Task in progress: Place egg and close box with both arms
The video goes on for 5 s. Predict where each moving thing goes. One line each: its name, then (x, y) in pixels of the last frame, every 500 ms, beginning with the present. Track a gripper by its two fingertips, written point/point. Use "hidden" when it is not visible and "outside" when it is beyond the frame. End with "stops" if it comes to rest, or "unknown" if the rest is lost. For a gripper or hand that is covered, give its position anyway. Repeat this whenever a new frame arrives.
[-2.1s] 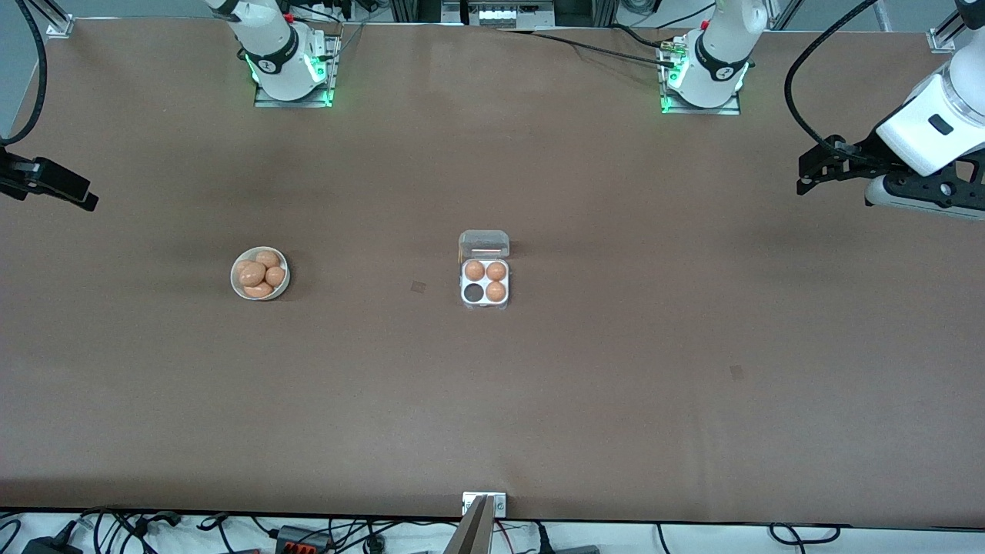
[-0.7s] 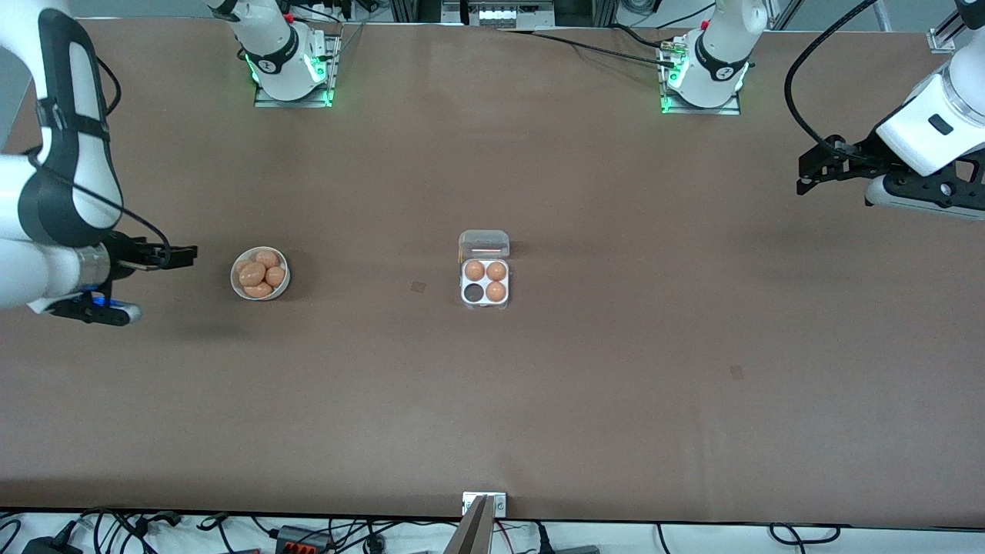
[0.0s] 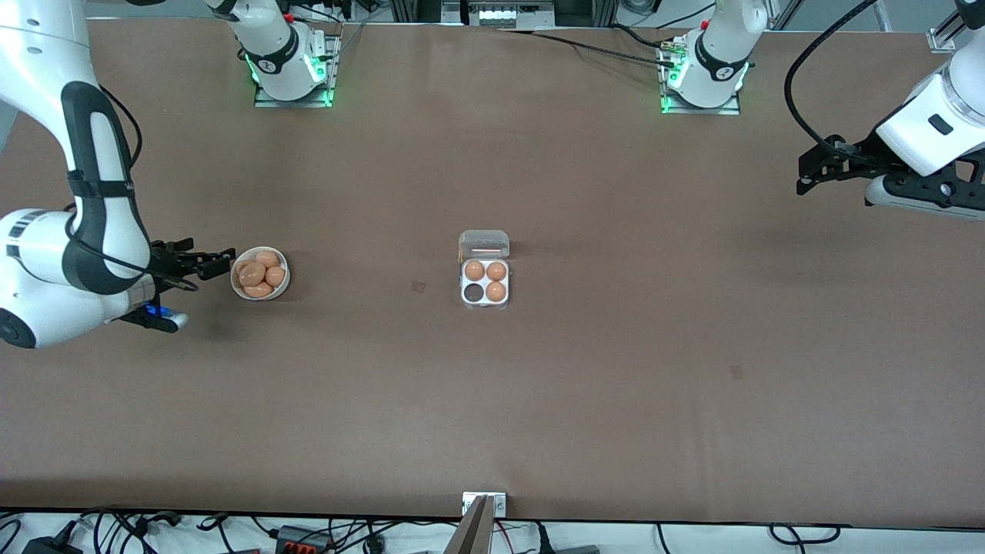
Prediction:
brown egg: (251, 274) (251, 274) (251, 274) (251, 274) (251, 274) (251, 274) (250, 271) (245, 271) (240, 278) (284, 274) (348, 266)
robot's right gripper: (192, 243)/(231, 252) (210, 256)/(247, 265) (226, 267)/(260, 278) (230, 269)/(263, 280) (230, 274)/(263, 284) (233, 272)/(263, 281) (239, 269)/(261, 276) (241, 269)/(258, 275) (231, 279)/(250, 284) (289, 275)/(308, 277) (350, 263)/(364, 271)

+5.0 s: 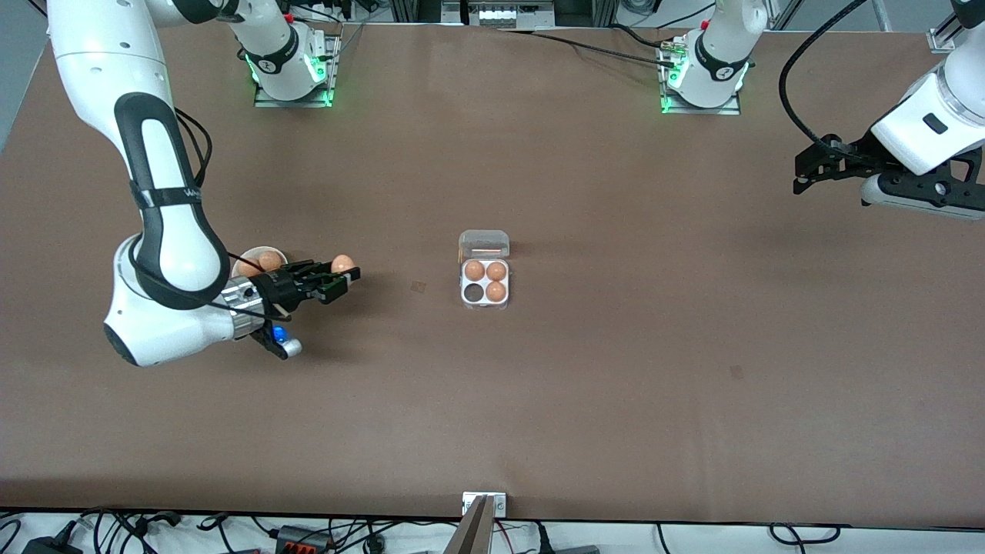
brown egg: (342, 265) (404, 276) (454, 288) (470, 289) (475, 283) (478, 283) (475, 289) stops
robot's left gripper: (798, 189)/(860, 200) (798, 189)/(860, 200) (798, 189)/(860, 200) (798, 189)/(860, 200) (798, 189)/(860, 200) (798, 189)/(860, 200) (798, 189)/(860, 200) (798, 189)/(860, 200) (796, 174)/(857, 185) (788, 188)/(845, 200) (797, 190)/(816, 195)
robot's right gripper: (345, 264)/(359, 271) (409, 270)/(419, 284) (464, 283)/(468, 301) (478, 280)/(480, 299) (480, 275)/(482, 294) (486, 274)/(488, 293) (485, 274)/(487, 294) (481, 268)/(484, 305) (460, 265)/(466, 301) (337, 263)/(356, 287) (178, 246)/(212, 264)

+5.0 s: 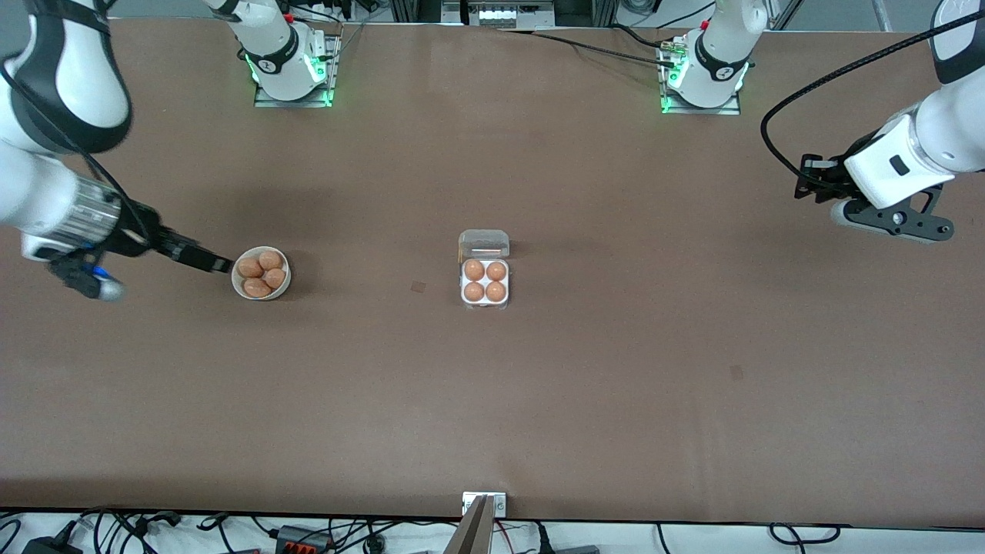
robot's left gripper: (796, 192)/(819, 198) (737, 168)/(738, 168) (598, 199)/(598, 199) (514, 199)/(514, 199) (488, 212)/(488, 212) (491, 248)/(491, 248) (514, 256)/(515, 256) (599, 242)/(600, 242) (633, 246)/(666, 256) (693, 253)/(748, 264) (791, 219)/(852, 228)
robot's right gripper: (195, 249)/(228, 267) (30, 205)/(87, 224) (40, 197)/(98, 215) (43, 196)/(101, 214) (45, 196)/(103, 214) (56, 200)/(116, 211) (64, 203)/(126, 209) (77, 197)/(139, 201) (70, 175)/(133, 180) (62, 182)/(125, 187) (50, 196)/(113, 203)

